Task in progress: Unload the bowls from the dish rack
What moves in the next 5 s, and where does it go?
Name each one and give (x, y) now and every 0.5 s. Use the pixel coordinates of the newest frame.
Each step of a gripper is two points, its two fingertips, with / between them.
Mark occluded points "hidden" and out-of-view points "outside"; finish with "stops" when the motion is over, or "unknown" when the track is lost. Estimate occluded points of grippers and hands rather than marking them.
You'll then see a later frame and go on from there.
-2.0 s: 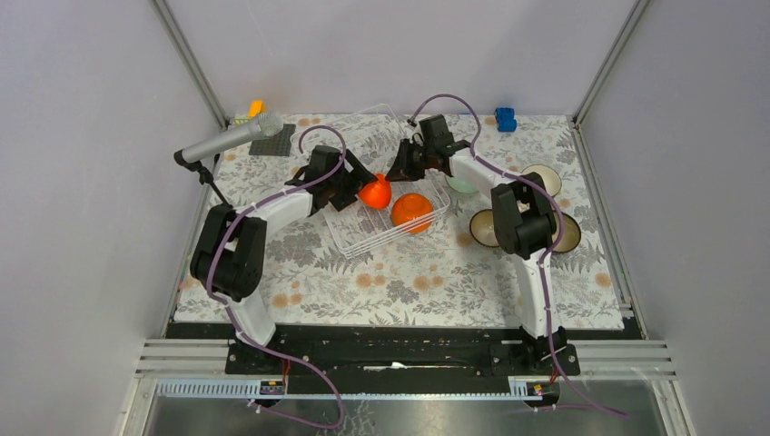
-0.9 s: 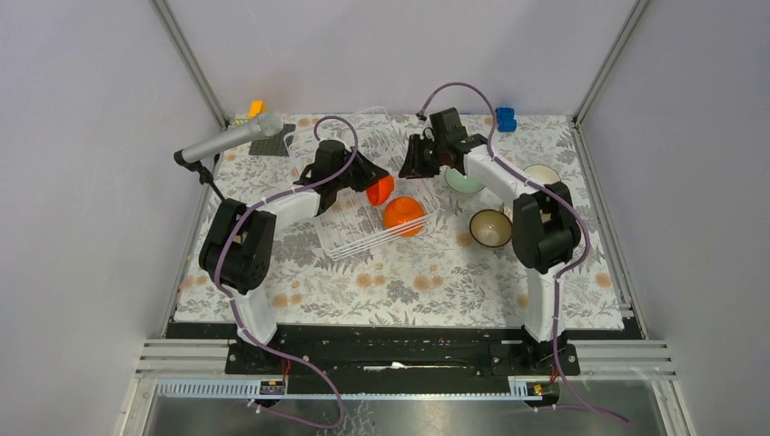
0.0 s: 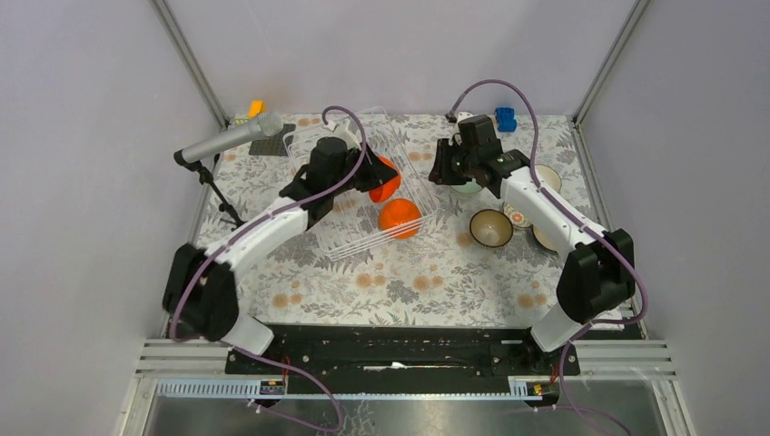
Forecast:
red-orange bowl: (383, 179) (300, 224) (273, 266) (284, 264) (299, 246) (305, 239) (302, 240) (313, 240) stops
orange bowl with white inside: (399, 218) (399, 218) (399, 218) (400, 218) (407, 212) (412, 205) (413, 203) (413, 202) (409, 198) stops
robot's left gripper: (394, 172)/(395, 171) (318, 204)/(319, 204) (280, 252)/(281, 252) (297, 249)/(298, 249) (314, 232)/(315, 232) (319, 226)/(321, 225) (304, 237)/(318, 230) (308, 241)/(322, 233) (306, 232)/(321, 223) (313, 219)/(330, 210) (340, 195)/(356, 188)
robot's right gripper: (430, 178)/(437, 177) (406, 192)/(419, 188) (404, 193)/(418, 189) (393, 204)/(406, 199) (403, 201)/(412, 199) (394, 201)/(403, 198) (377, 203)/(387, 200) (397, 197)/(424, 190) (403, 197)/(422, 192) (405, 196)/(415, 194) (412, 176)/(424, 174)

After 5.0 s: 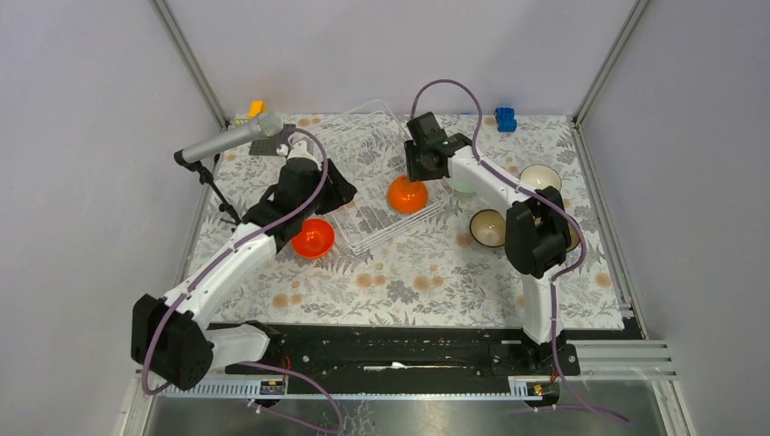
orange bowl with white inside: (408, 194) (405, 195) (393, 198) (390, 197) (395, 191) (401, 190) (402, 190) (403, 187) (405, 184) (405, 183) (396, 176)
robot's left gripper: (339, 196)/(355, 189) (351, 191)/(368, 184) (350, 189)/(367, 182) (352, 190)/(368, 184) (357, 191)/(374, 183) (370, 190)/(392, 177) (390, 184)/(403, 172) (400, 182)/(405, 176) (408, 175)/(409, 173) (417, 178)/(418, 177) (418, 168)/(419, 168)
robot's right gripper: (411, 179)/(424, 177) (408, 180)/(417, 179) (397, 186)/(401, 186) (398, 185)/(401, 185) (414, 182)/(414, 182) (415, 182)/(415, 182) (415, 182)/(416, 182) (417, 183)/(421, 183) (419, 178)/(427, 178) (426, 162)/(434, 161) (432, 163)/(459, 161)

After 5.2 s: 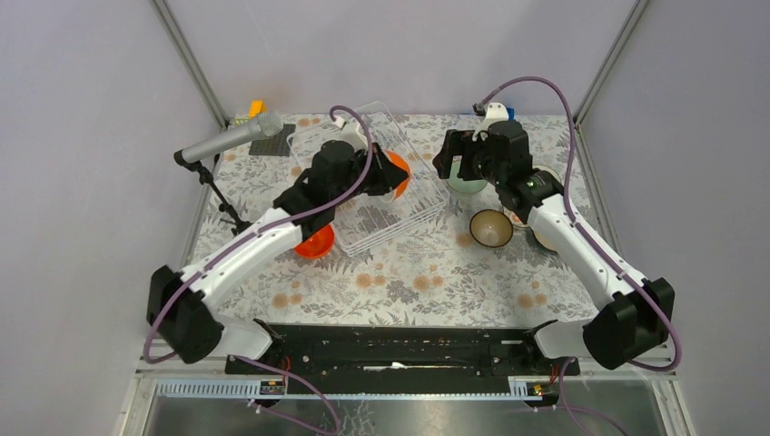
orange bowl with white inside: (392, 173) (316, 208) (313, 224) hidden hidden hidden (312, 235) stops
white wire dish rack: (367, 179) (367, 179) (367, 179) (367, 179) (369, 177) (369, 177) (369, 177) (372, 168) stops
robot's left gripper: (405, 172)/(406, 172) (332, 198)/(334, 198) (321, 229)/(322, 229) (327, 237)/(329, 238) (318, 240)/(333, 245) (321, 233)/(341, 238) (330, 226)/(352, 229) (313, 227)/(341, 225) (310, 223)/(343, 221) (309, 207)/(344, 210) (269, 199)/(305, 193)
robot's right gripper: (435, 160)/(466, 158) (441, 165)/(472, 163) (440, 170)/(470, 167) (438, 171)/(468, 167) (435, 173)/(464, 169) (426, 192)/(452, 196) (419, 196)/(440, 208) (426, 171)/(445, 184) (446, 166)/(475, 173) (480, 198)/(512, 200) (495, 208)/(530, 207)

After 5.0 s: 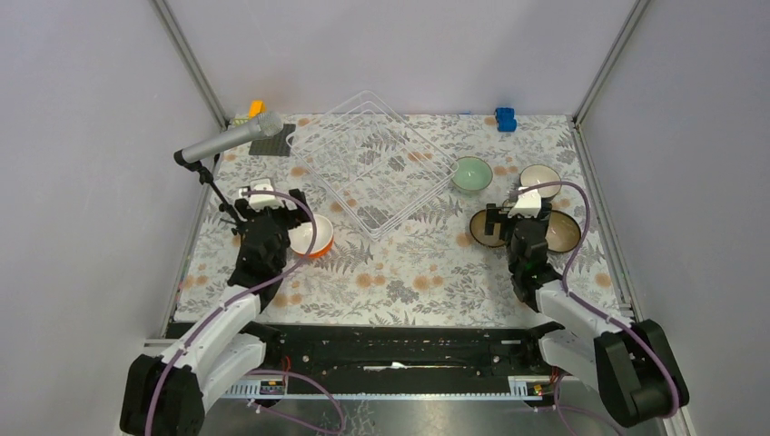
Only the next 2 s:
robot's left gripper: (267, 198)/(302, 192) (247, 210)/(281, 200) (254, 210)/(287, 203) (267, 213)/(299, 209) (270, 206)/(301, 204)

